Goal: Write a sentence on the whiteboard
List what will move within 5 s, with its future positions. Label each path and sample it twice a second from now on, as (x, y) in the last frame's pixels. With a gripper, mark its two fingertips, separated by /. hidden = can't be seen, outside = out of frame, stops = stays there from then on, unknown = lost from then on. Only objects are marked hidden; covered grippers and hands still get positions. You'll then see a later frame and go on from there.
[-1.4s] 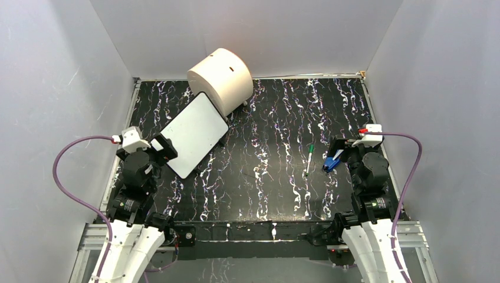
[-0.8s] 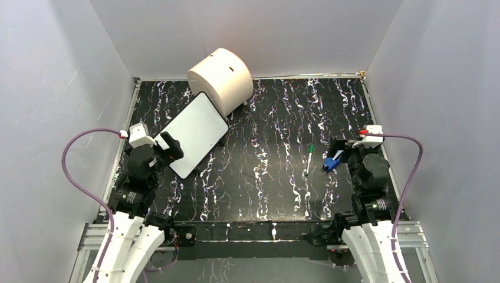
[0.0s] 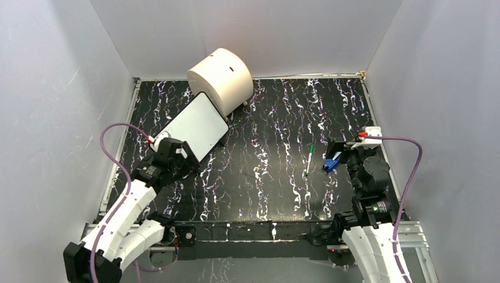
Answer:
whiteboard: (191, 135) (191, 135) (191, 135) (191, 135) (194, 136) (212, 139) (236, 142) (245, 144) (249, 146) (253, 149) (254, 149)
robot's left gripper: (181, 173)/(198, 163) (186, 179)/(202, 168) (193, 172)/(201, 166) (194, 173)/(200, 168) (195, 173)/(198, 171) (203, 178)/(206, 177) (223, 177)/(226, 176) (232, 179)/(235, 179) (235, 180)/(238, 179) (237, 183)/(240, 182) (233, 182)/(249, 179)

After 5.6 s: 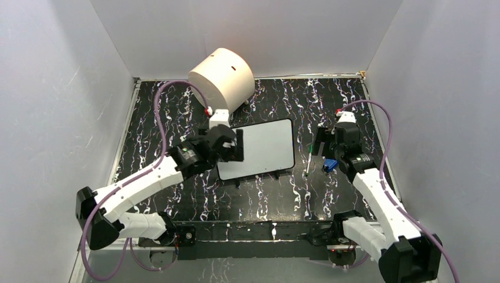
white marker: (309, 161) (309, 161) (309, 161) (310, 161) (307, 153) (302, 138) (281, 138) (264, 146) (260, 149) (256, 152) (256, 152)
green marker cap: (312, 149) (312, 149) (312, 149) (312, 149) (307, 139) (299, 123) (274, 123) (254, 132) (249, 136) (244, 140) (242, 141)
robot's left gripper: (217, 148)/(241, 149) (190, 125)/(214, 123) (174, 128)/(199, 124) (171, 127)/(195, 122) (189, 127)/(211, 126) (210, 130)/(227, 130) (229, 137)/(243, 135) (241, 133)/(253, 131) (247, 135)/(255, 133) (248, 137)/(249, 137) (244, 137)/(245, 136)
robot's right gripper: (313, 146)/(335, 149) (312, 158)/(323, 160) (307, 160)/(314, 162) (310, 161)/(312, 162) (311, 154)/(314, 154) (302, 141)/(304, 141) (278, 141)/(280, 140) (261, 150)/(262, 148) (255, 150)/(257, 148) (253, 153)/(255, 150) (253, 154)/(260, 148)

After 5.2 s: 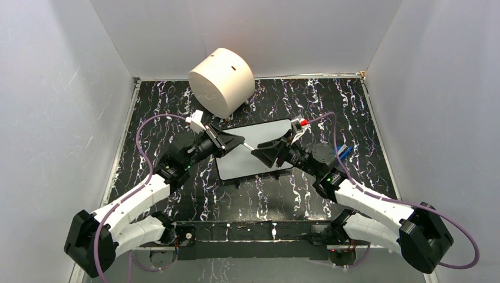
white marker: (256, 152) (255, 146) (255, 145) (255, 143) (256, 144) (256, 144) (257, 145) (260, 145) (264, 145) (267, 145) (270, 145)
green marker cap: (241, 141) (238, 137) (237, 136) (237, 136) (238, 137) (238, 137) (236, 137) (220, 128) (203, 120) (193, 130) (187, 142)
robot's left gripper: (243, 139)/(244, 138) (241, 134)/(241, 133) (240, 133)/(240, 132) (241, 133)/(241, 132) (240, 134)/(240, 133) (240, 134)/(240, 133) (241, 135)/(241, 134) (225, 119)/(225, 118) (205, 113)/(207, 111) (187, 143)/(189, 142) (180, 150)/(182, 149)
robot's right gripper: (252, 150)/(258, 144) (251, 147)/(255, 143) (249, 144)/(251, 142) (248, 143)/(250, 141) (248, 143)/(250, 141) (249, 141)/(250, 140) (251, 144)/(252, 143) (255, 144)/(256, 143) (262, 144)/(264, 142) (268, 143)/(270, 142) (269, 145)/(272, 143)

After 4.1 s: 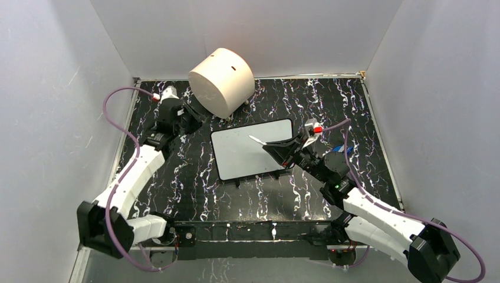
white marker: (265, 145) (268, 145) (271, 145) (271, 146) (268, 148) (265, 151) (262, 153) stops
green marker cap: (198, 121) (192, 133) (185, 144) (182, 150) stops
robot's left gripper: (202, 118)/(204, 117) (184, 146)/(186, 145) (179, 152)/(181, 151) (177, 153)/(182, 151) (177, 135)/(188, 131) (198, 132)/(207, 130) (212, 135)/(218, 135) (217, 140)/(222, 141) (219, 145)/(222, 145) (225, 151)/(227, 151) (219, 148)/(224, 148)
robot's right gripper: (264, 144)/(265, 142) (269, 144)/(271, 143) (269, 145)/(272, 144) (270, 144)/(272, 142) (268, 145)/(270, 143) (262, 151)/(264, 149) (259, 154)/(261, 152) stops

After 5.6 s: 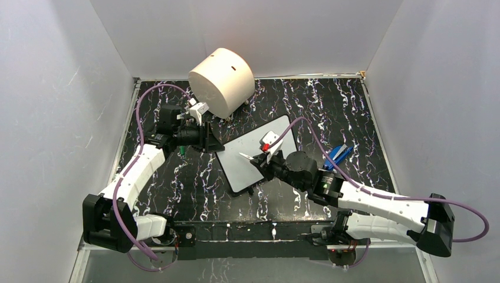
white marker: (255, 159) (251, 160) (248, 162) (245, 164) (245, 166) (243, 166) (241, 167) (238, 167) (235, 167) stops
robot's right gripper: (250, 160)/(252, 157) (246, 160)/(249, 158) (242, 162)/(244, 160) (240, 164)/(242, 161) (239, 165)/(242, 163) (238, 166)/(241, 163) (235, 165)/(237, 163) (233, 166)/(235, 164) (232, 166)/(234, 163) stops

